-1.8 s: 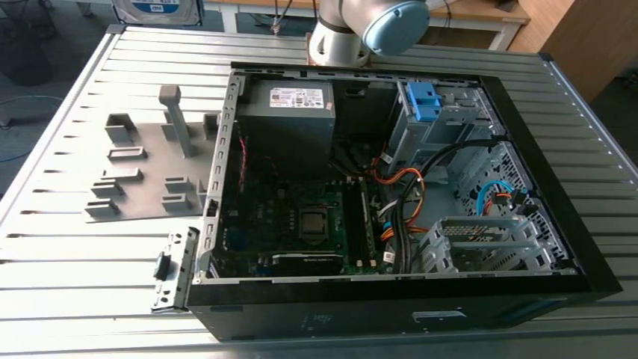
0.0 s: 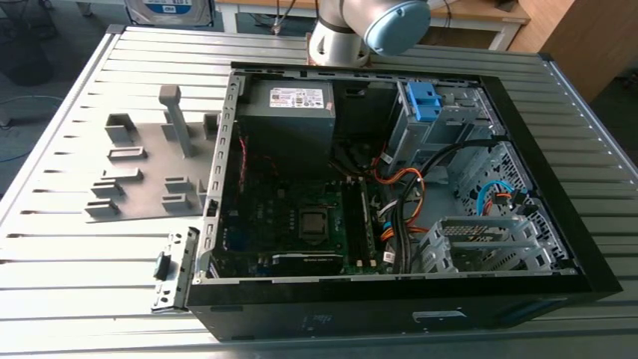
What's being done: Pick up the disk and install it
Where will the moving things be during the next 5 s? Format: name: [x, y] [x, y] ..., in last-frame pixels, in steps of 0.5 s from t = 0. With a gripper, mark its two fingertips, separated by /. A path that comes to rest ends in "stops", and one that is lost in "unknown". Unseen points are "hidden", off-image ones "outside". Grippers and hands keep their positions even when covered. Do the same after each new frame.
hard disk in blue caddy: [168, 9] [173, 9] [177, 10] [182, 10] [187, 10] [192, 11] [198, 11] [204, 12] [209, 12] [214, 12] [218, 13]

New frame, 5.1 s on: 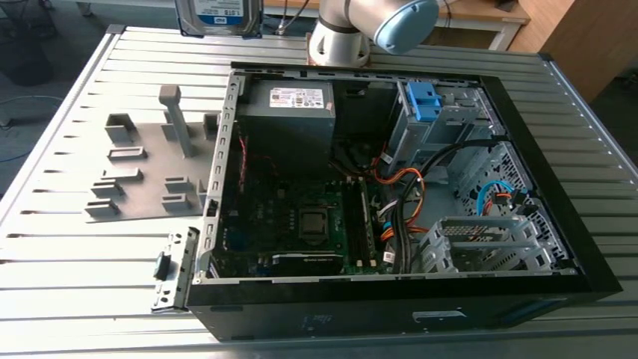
hard disk in blue caddy: [218, 13] [222, 13] [226, 14] [229, 14] [231, 14] [234, 15] [236, 15] [237, 15] stops

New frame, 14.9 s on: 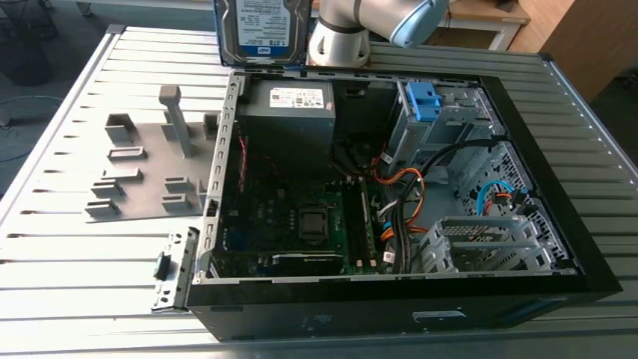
hard disk in blue caddy: [262, 24] [263, 25] [264, 25] [265, 26] [266, 26] [267, 27] [269, 27] [271, 28] stops

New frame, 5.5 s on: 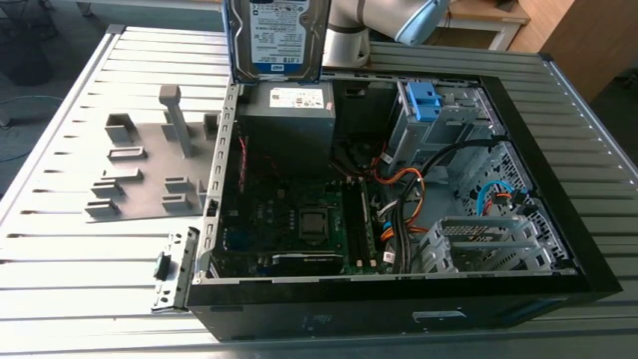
gripper: outside outside/[261, 1] outside/[262, 3] outside/[264, 4] outside/[265, 6] outside/[265, 7] outside/[266, 9] outside/[267, 10] stops

